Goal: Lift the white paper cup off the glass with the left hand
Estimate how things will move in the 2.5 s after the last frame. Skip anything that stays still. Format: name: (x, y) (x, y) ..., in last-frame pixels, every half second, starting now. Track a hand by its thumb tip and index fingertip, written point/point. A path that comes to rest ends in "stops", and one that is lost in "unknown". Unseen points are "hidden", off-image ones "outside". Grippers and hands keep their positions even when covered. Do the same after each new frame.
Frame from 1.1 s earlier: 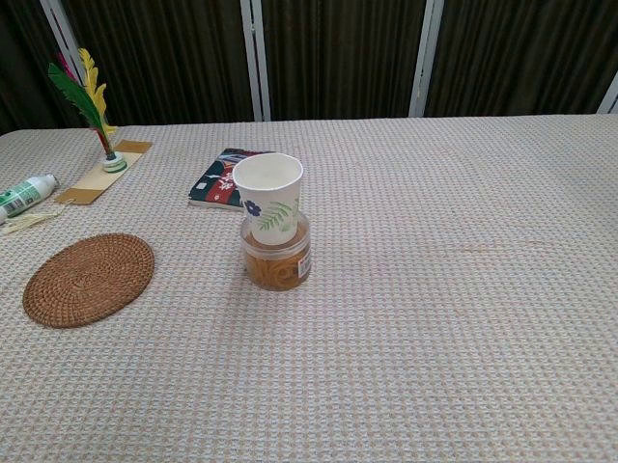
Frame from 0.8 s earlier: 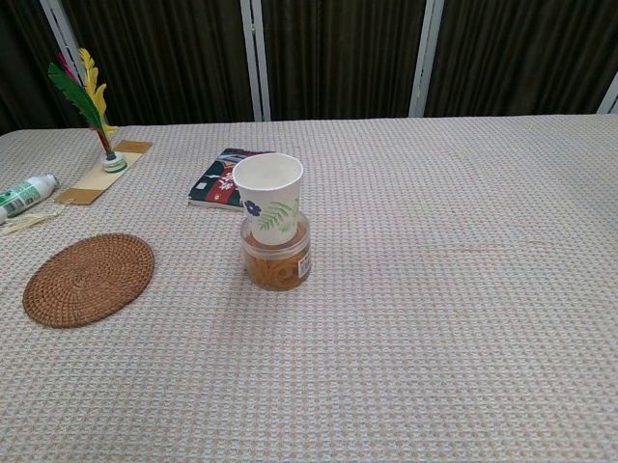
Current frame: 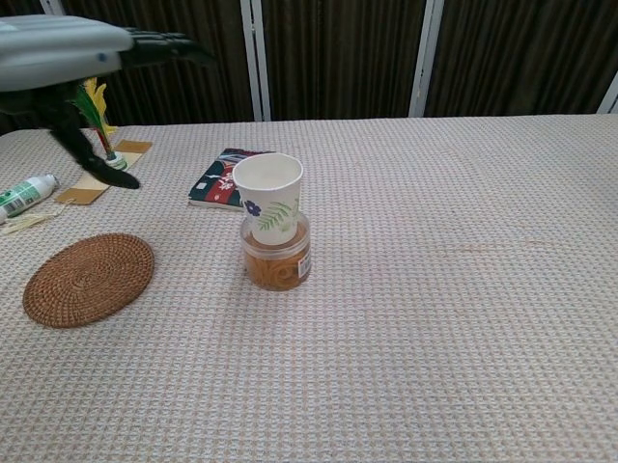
white paper cup: (269, 197) (269, 197) (269, 199) (236, 178) (123, 207) (82, 242)
left robot hand: (137, 184)/(212, 61) (233, 209)/(303, 120) (256, 217)/(293, 162) (225, 196)/(254, 141) (112, 223)/(140, 173) (71, 258)/(99, 208)

